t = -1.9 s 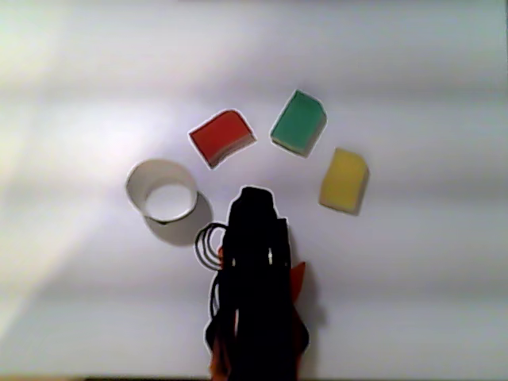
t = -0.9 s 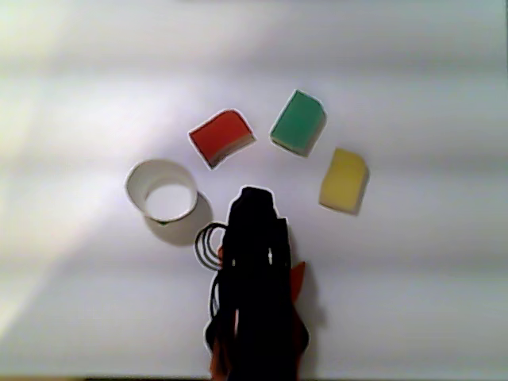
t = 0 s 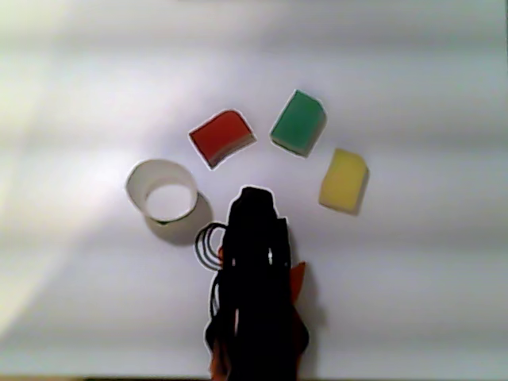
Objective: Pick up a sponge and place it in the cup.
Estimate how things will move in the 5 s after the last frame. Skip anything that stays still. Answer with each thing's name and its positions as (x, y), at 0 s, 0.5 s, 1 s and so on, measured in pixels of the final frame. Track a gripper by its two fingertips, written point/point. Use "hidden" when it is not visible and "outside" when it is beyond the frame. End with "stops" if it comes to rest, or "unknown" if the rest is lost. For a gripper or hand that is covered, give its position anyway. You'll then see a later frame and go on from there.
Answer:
black robot gripper: (251, 198)/(259, 198) (251, 198)/(259, 198) (251, 198)/(259, 198) (251, 198)/(259, 198) (251, 198)/(259, 198) (251, 198)/(259, 198) (251, 198)/(259, 198) (252, 199)/(259, 199) (256, 204)/(263, 201) (255, 200)/(258, 190) (244, 185)/(241, 161)

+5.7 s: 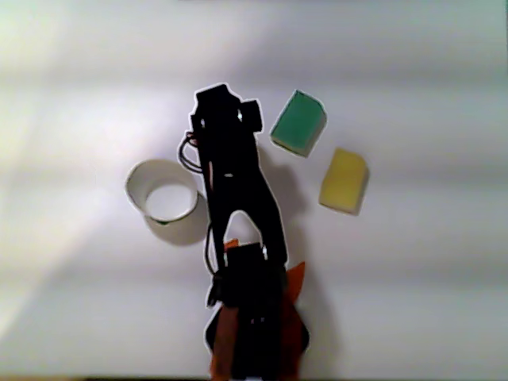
red sponge: hidden hidden hidden (218, 133) (213, 130) (204, 115) (170, 149) (164, 162) (157, 174) (157, 177) (160, 178)
black robot gripper: (229, 164)/(217, 120) (228, 160)/(216, 120) (227, 156)/(215, 120) (224, 151)/(214, 121) (218, 141)/(212, 123) (210, 127)/(204, 109) (177, 160)/(172, 143) (171, 173)/(167, 155) (165, 184)/(161, 166) (170, 171)/(165, 150) (181, 146)/(175, 121)

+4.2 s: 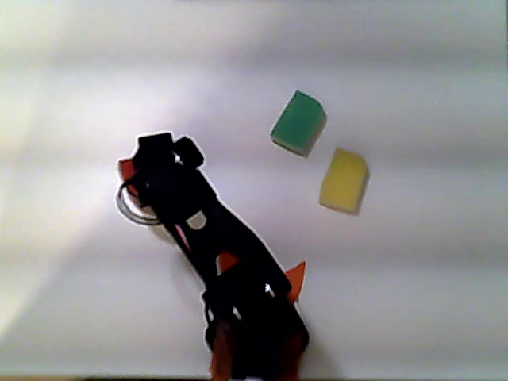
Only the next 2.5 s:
white paper cup: (160, 191) (161, 188) (162, 184) stops
black robot gripper: (163, 187)/(159, 167) (174, 161)/(169, 138) (186, 136)/(179, 109) (204, 119)/(197, 91) (247, 136)/(246, 120) (264, 141)/(265, 134)

